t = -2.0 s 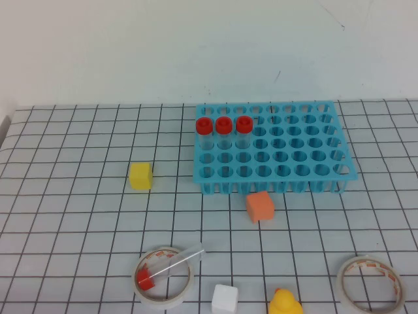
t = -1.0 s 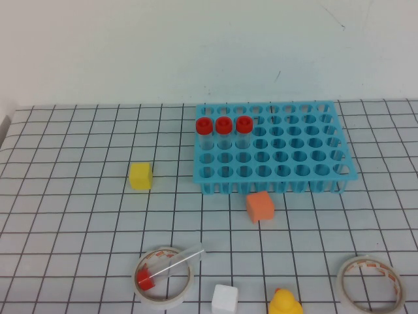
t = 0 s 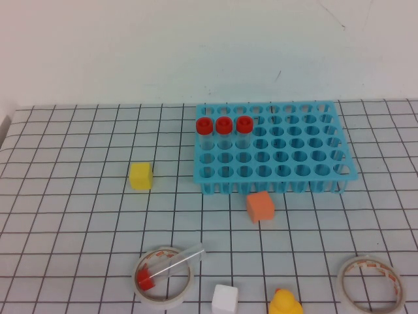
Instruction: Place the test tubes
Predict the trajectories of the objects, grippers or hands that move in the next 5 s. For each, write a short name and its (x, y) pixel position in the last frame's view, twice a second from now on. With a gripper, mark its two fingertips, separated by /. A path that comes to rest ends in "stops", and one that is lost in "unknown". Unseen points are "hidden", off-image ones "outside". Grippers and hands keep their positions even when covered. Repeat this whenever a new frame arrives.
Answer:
clear test tube with red cap: (170, 267) (170, 267) (170, 267) (170, 267) (170, 267) (170, 267) (170, 267) (170, 268) (164, 250) (174, 191) (223, 144)
right gripper: outside outside outside (338, 235)/(391, 266) (307, 238)/(352, 268) (255, 243)/(286, 273) (204, 247)/(221, 278) (184, 253)/(193, 272) (183, 237)/(188, 251) (200, 183)/(201, 197) (255, 141)/(252, 159)

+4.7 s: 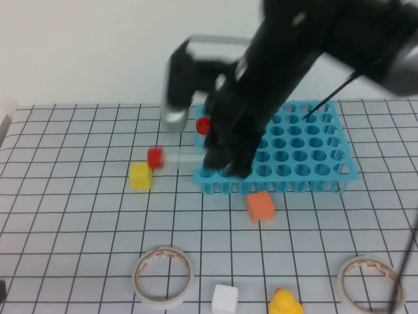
clear test tube with red cap: (182, 158) (249, 135) (317, 113) (362, 146) (390, 166) (387, 171) (382, 177) (373, 179) (349, 178) (322, 176) (291, 165)
left gripper: outside outside (7, 141)/(15, 151) (172, 173)/(181, 181) (292, 177)/(321, 190) (329, 141)/(390, 162) (347, 121)/(402, 139) (353, 123)/(394, 143) (341, 127)/(378, 156) (324, 129)/(357, 164) (289, 121)/(320, 152)
right gripper: (212, 153)/(212, 166) (284, 134)/(279, 154) (356, 114)/(346, 141) (394, 160)/(376, 185) (416, 189)/(394, 214) (413, 192)/(391, 223) (408, 195)/(386, 230) (407, 196)/(385, 232) outside outside outside

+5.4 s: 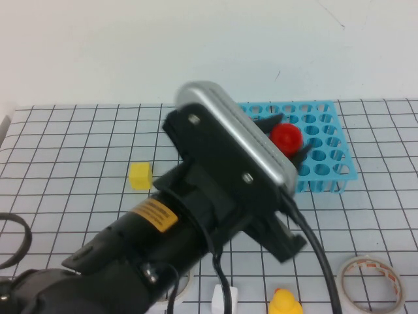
clear test tube with red cap: (283, 160) (245, 122) (241, 106) (254, 103) (263, 118) (261, 120) (260, 119) (259, 117) (259, 116) (263, 119) (262, 120)
left gripper: (281, 116)/(311, 146) (233, 83)/(263, 100) (230, 72)/(255, 84) (249, 71)/(270, 82) (260, 88)/(278, 100) (257, 90)/(276, 102) (256, 89)/(274, 101) (255, 88)/(273, 99) (254, 88)/(273, 99) (260, 92)/(279, 103) (259, 93)/(278, 103)

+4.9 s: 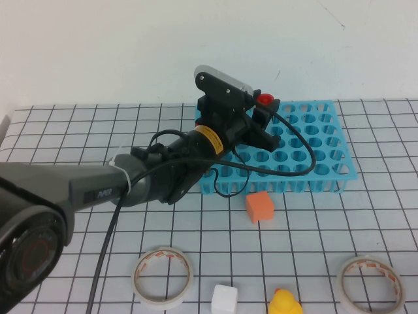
clear test tube with red cap: (263, 119) (261, 123) (263, 127) (261, 137) stops
left gripper: (259, 92)/(278, 102) (257, 97)/(276, 107) (256, 101)/(279, 112) (198, 62)/(219, 68) (65, 43)/(76, 48) outside outside outside outside outside outside

